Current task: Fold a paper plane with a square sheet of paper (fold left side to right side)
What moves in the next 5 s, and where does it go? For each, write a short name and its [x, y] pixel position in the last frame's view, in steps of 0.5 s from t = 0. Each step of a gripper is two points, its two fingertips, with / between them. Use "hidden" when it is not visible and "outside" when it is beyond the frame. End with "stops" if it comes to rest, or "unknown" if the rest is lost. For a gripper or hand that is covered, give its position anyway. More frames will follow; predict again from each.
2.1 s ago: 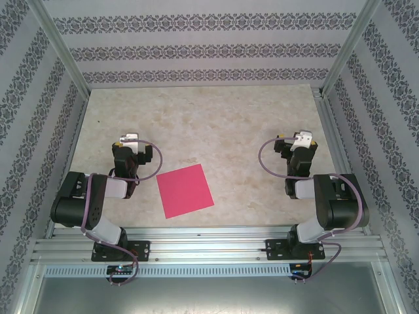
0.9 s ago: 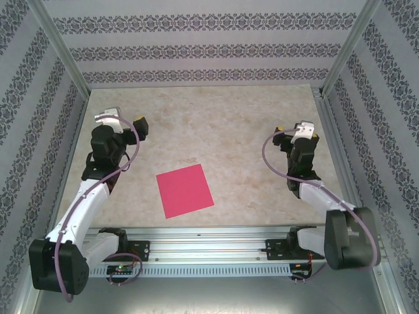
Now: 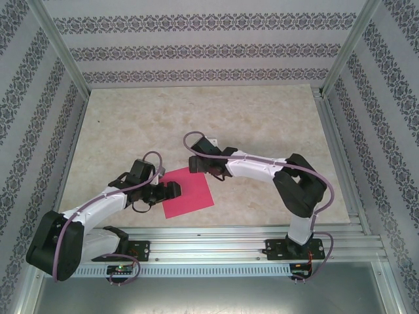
red square paper sheet: [185, 190] [186, 191] [183, 191] [186, 189] [217, 168] [236, 152] [233, 152] [230, 152] [223, 166] [215, 180] [217, 181]
robot's left gripper: [167, 199]/[181, 194] [167, 203]/[181, 197] [168, 203]/[182, 197] [167, 199]/[182, 194] [174, 167]/[188, 164] [199, 144]/[206, 145] [212, 148]/[215, 149] [215, 151]/[215, 151] [201, 171]/[202, 171] [194, 180]/[195, 180] [201, 176]/[207, 174]
robot's right gripper: [195, 165]/[215, 165] [187, 178]/[204, 177] [183, 179]/[198, 179] [188, 183]/[193, 184] [220, 158]/[223, 159] [236, 145]/[238, 144] [236, 143]/[236, 142] [236, 146]/[239, 145] [240, 156]/[253, 159] [227, 179]/[234, 181] [226, 181]/[231, 183]

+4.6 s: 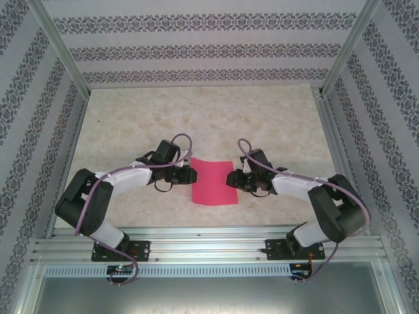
red square paper sheet: [214, 183] [217, 181] [219, 180] stops
robot's left gripper: [194, 180]/[197, 180] [203, 176]/[209, 174] [210, 179]/[216, 177] [212, 178]/[218, 177] [209, 176]/[218, 175] [204, 180]/[216, 179] [206, 180]/[219, 181] stops
robot's right gripper: [227, 182]/[233, 184] [226, 179]/[232, 182] [223, 163]/[230, 168] [215, 165]/[219, 169] [219, 169]/[219, 169] [227, 167]/[227, 167] [231, 169]/[235, 171] [240, 170]/[246, 172] [241, 172]/[246, 175] [241, 173]/[245, 176] [236, 175]/[240, 178]

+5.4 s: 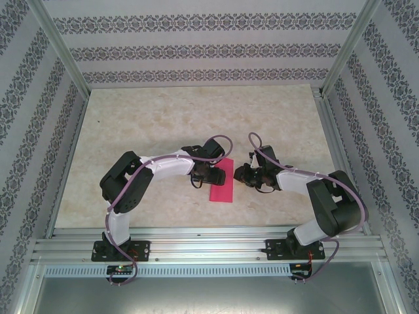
robot's left gripper: [206, 181]/[220, 183] [206, 181]/[220, 183] [206, 181]/[220, 183] [206, 181]/[220, 183] [205, 179]/[220, 181] [219, 170]/[228, 170] [218, 175]/[224, 175] [213, 178]/[218, 179] stops
robot's right gripper: [234, 177]/[237, 179] [233, 177]/[236, 179] [233, 177]/[235, 179] [230, 180]/[231, 180] [230, 179]/[230, 180] [230, 179]/[230, 180] [230, 179]/[230, 180] [230, 179]/[231, 180] [230, 172]/[231, 173] [223, 162]/[224, 163] [224, 164]/[225, 165]

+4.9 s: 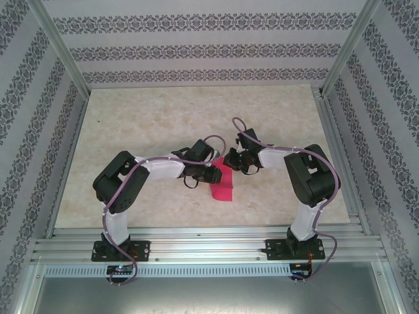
robot's left gripper: [213, 179]/[219, 180] [211, 184]/[217, 186] [213, 194]/[219, 196] [212, 184]/[216, 186] [216, 184]/[221, 184] [216, 186]/[221, 187] [216, 186]/[221, 187] [217, 185]/[223, 186] [219, 182]/[225, 183] [218, 180]/[223, 181] [214, 173]/[220, 175]
robot's right gripper: [224, 164]/[225, 165] [223, 165]/[224, 165] [223, 164]/[224, 165] [223, 164]/[224, 165] [223, 165]/[224, 165] [224, 160]/[228, 162] [230, 182]/[231, 183] [232, 186]/[233, 186] stops

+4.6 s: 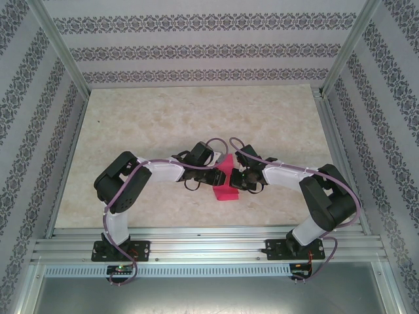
robot's left gripper: [218, 179]/[223, 181] [213, 171]/[220, 173] [215, 167]/[222, 169] [213, 164]/[216, 164] [220, 170]/[222, 170] [220, 169]/[222, 169] [220, 169]/[222, 169] [223, 164]/[226, 165] [222, 163]/[226, 164] [219, 158]/[224, 159] [216, 145]/[221, 146]
robot's right gripper: [232, 186]/[233, 186] [233, 185]/[234, 186] [233, 185]/[234, 185] [233, 185]/[234, 185] [233, 185]/[234, 185] [235, 179]/[237, 179] [231, 179]/[233, 179] stops

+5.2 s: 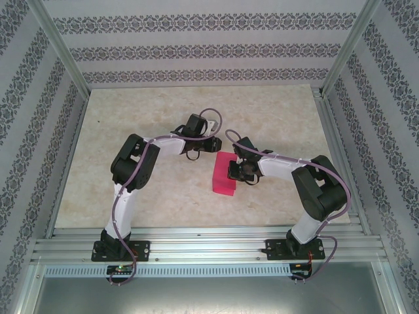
robot's left gripper: [215, 145]/[220, 146] [199, 150]/[204, 151] [207, 167]/[211, 168] [217, 168]/[221, 169] [217, 178]/[221, 179] [215, 183]/[219, 184] [216, 193]/[220, 195] [214, 199]/[218, 201] [221, 185]/[224, 187] [219, 188]/[222, 190] [213, 197]/[216, 200]
robot's right gripper: [231, 177]/[232, 177] [230, 166]/[233, 167] [222, 158]/[224, 159] [222, 161]/[224, 162] stops

